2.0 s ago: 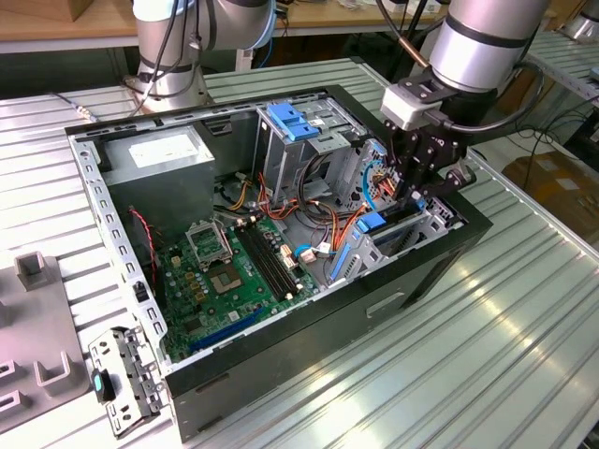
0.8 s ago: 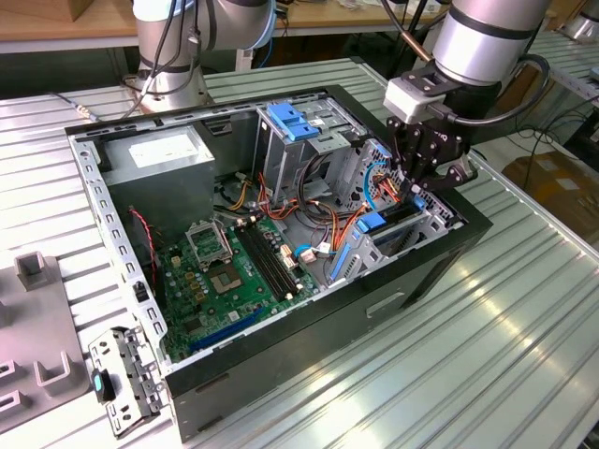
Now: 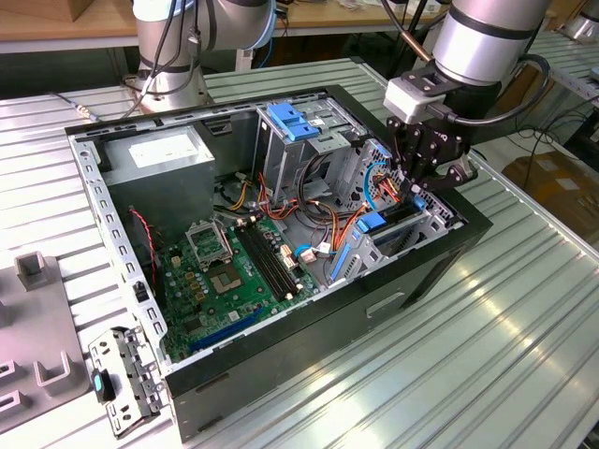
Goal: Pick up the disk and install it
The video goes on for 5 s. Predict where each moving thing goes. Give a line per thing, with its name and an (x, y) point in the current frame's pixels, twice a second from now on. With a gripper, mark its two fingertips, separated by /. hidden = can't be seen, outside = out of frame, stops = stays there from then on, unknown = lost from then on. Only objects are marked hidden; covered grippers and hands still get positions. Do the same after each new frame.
gripper: (406, 196)/(406, 196) (405, 196)/(405, 197) (399, 199)/(400, 199) (397, 200)/(397, 200) (401, 193)/(401, 193) (403, 176)/(403, 176) (399, 171)/(400, 171) (400, 167)/(400, 168) (401, 162)/(401, 162) (397, 156)/(397, 156) (392, 152)/(392, 152)

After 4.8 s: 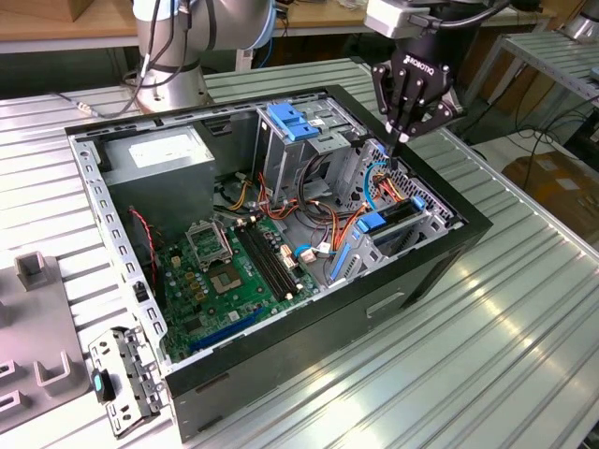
gripper: (394, 153)/(394, 153) (391, 153)/(392, 154) (387, 154)/(397, 161) (389, 155)/(400, 162) (389, 154)/(400, 161) (385, 157)/(396, 164) (385, 157)/(396, 165) (391, 161)/(394, 163) (395, 164)/(396, 164) (395, 166)/(403, 170) (395, 171)/(403, 175)

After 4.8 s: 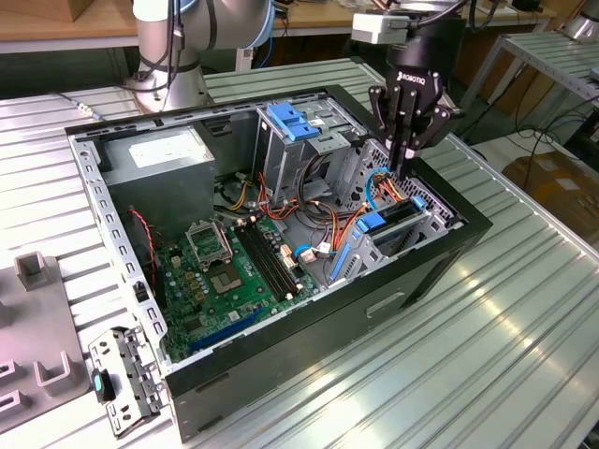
gripper: (396, 168)/(404, 173) (394, 174)/(402, 178) (396, 176)/(400, 178) (398, 181)/(401, 183) (400, 186)/(403, 188) (394, 189)/(397, 191) (389, 190)/(392, 193) (389, 192)/(392, 195) (390, 195)/(393, 198) stops

